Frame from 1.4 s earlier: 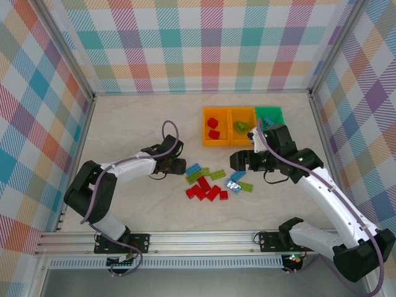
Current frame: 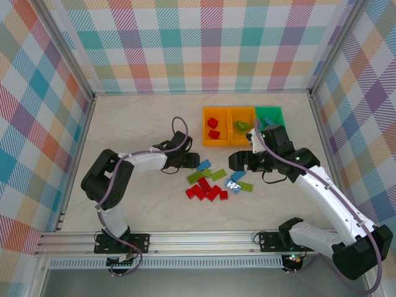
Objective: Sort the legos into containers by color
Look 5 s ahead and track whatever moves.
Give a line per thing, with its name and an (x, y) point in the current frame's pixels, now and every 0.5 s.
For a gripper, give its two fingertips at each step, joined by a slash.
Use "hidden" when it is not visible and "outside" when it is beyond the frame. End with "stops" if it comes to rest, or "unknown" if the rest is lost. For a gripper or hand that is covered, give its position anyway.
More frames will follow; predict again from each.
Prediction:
blue lego brick: (238, 175) (238, 175) (238, 175) (238, 175) (238, 175) (238, 175) hidden hidden hidden (270, 130) (270, 128)
robot's left gripper: (184, 161)/(196, 161) (176, 165)/(188, 166) (170, 171)/(182, 172) (174, 171)/(181, 172) (229, 120)/(236, 121) (238, 117)/(248, 120) (200, 132)/(213, 143) (177, 172)/(185, 197) (174, 175)/(182, 200) (167, 165)/(178, 188) (164, 163)/(178, 186)
robot's right gripper: (229, 163)/(244, 162) (229, 163)/(244, 162) (228, 163)/(242, 163) (227, 163)/(241, 163) (236, 159)/(252, 158) (242, 161)/(259, 162) (238, 168)/(256, 172) (232, 174)/(244, 178) (240, 165)/(246, 167) (271, 119)/(276, 122) (262, 114)/(274, 119)

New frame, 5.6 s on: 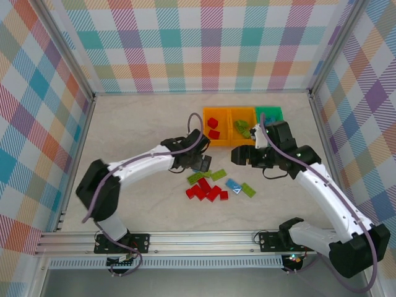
blue lego brick: (199, 165) (199, 165) (202, 163) hidden (269, 122) (268, 122) (268, 122) (268, 122) (268, 122) (268, 122) hidden
robot's left gripper: (182, 156)/(203, 162) (193, 161)/(205, 164) (201, 160)/(206, 161) (259, 118)/(264, 120) (263, 121)/(273, 125) (247, 122)/(257, 128) (203, 146)/(213, 166) (190, 151)/(201, 172) (197, 159)/(206, 186) (201, 165)/(207, 192) (185, 156)/(205, 170)
robot's right gripper: (231, 157)/(244, 159) (232, 167)/(246, 168) (233, 167)/(248, 169) (258, 165)/(276, 168) (263, 172)/(280, 176) (258, 175)/(275, 178) (244, 178)/(262, 165) (245, 196)/(255, 183) (247, 192)/(250, 187) (247, 173)/(251, 170) (248, 131)/(252, 130)

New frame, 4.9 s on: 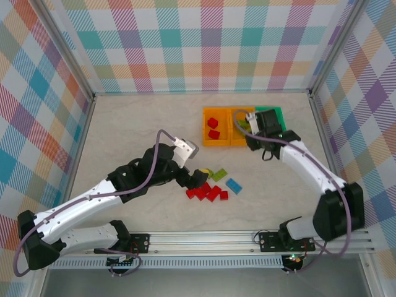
small red lego brick: (190, 193) (190, 193) (190, 193) (190, 193) hidden (190, 197) hidden hidden hidden hidden (215, 129)
robot's left gripper: (189, 155)/(207, 171) (173, 166)/(195, 173) (171, 180)/(193, 183) (182, 188)/(193, 188) (187, 191)/(195, 190) (185, 193)/(191, 192) (182, 196)/(195, 197) (183, 195)/(189, 196) (213, 138)/(220, 139) (213, 117)/(224, 118) (200, 115)/(212, 118)
robot's right gripper: (249, 139)/(254, 137) (237, 122)/(249, 119) (229, 137)/(243, 132) (231, 162)/(244, 157) (231, 162)/(244, 157) (231, 162)/(244, 158) (231, 163)/(244, 158) (229, 170)/(240, 166) (229, 162)/(242, 157) (238, 162)/(253, 157) (235, 168)/(249, 163)

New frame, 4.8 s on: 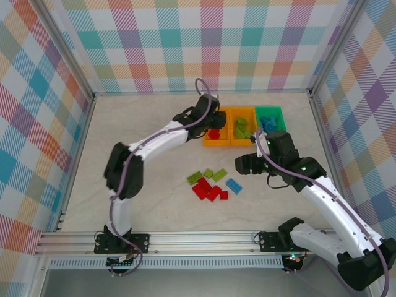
blue lego brick: (233, 186) hidden hidden hidden hidden (270, 130) hidden (271, 131) (271, 131) hidden hidden
robot's left gripper: (211, 116)/(222, 117) (172, 131)/(190, 143) (162, 163)/(175, 187) (165, 168)/(175, 193) (153, 162)/(169, 185) (155, 164)/(170, 187) (161, 167)/(173, 191) (169, 174)/(177, 200) (169, 175)/(177, 200) (169, 175)/(177, 200) (162, 166)/(175, 190)
robot's right gripper: (237, 162)/(252, 158) (230, 184)/(242, 175) (234, 191)/(239, 185) (242, 160)/(246, 157) (267, 125)/(272, 126) (263, 112)/(274, 114) (233, 167)/(244, 168) (218, 195)/(232, 193) (219, 194)/(226, 193) (226, 176)/(233, 175) (217, 120)/(223, 120)

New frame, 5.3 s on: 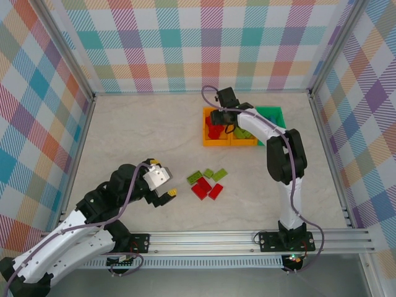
long red lego brick: (215, 191) (215, 191) (215, 191) (215, 191) (216, 190) hidden hidden hidden hidden (219, 119) (219, 119)
robot's left gripper: (161, 165)/(174, 188) (163, 158)/(182, 172) (176, 158)/(190, 177) (181, 173)/(186, 197) (179, 168)/(185, 193) (181, 169)/(187, 194) (187, 172)/(191, 199) (180, 166)/(187, 191) (180, 169)/(185, 194) (181, 172)/(185, 197) (182, 174)/(184, 199)
robot's right gripper: (215, 119)/(225, 117) (222, 129)/(234, 127) (218, 185)/(231, 184) (216, 186)/(230, 191) (212, 183)/(221, 190) (221, 187)/(226, 190) (214, 132)/(219, 133) (210, 114)/(221, 114) (211, 148)/(221, 146) (204, 186)/(213, 184) (204, 188)/(210, 187)

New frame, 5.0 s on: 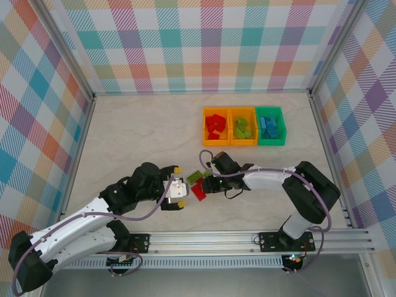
long red lego brick: (203, 185) (210, 184) (211, 166) (212, 148) (212, 130) (212, 130) (212, 130) (212, 130) hidden hidden hidden
robot's left gripper: (182, 174)/(184, 199) (182, 174)/(184, 199) (181, 173)/(184, 199) (178, 165)/(185, 190) (171, 146)/(189, 164) (185, 177)/(208, 175) (189, 193)/(206, 189) (195, 194)/(202, 192) (208, 161)/(214, 159) (212, 124)/(220, 122) (207, 128)/(220, 128)
robot's right gripper: (204, 188)/(210, 187) (213, 187)/(215, 187) (216, 136)/(218, 136) (211, 128)/(218, 127) (220, 128)/(229, 127) (231, 174)/(246, 171) (231, 185)/(248, 183) (238, 187)/(256, 189) (241, 182)/(259, 183) (242, 178)/(260, 179) (240, 179)/(258, 180)

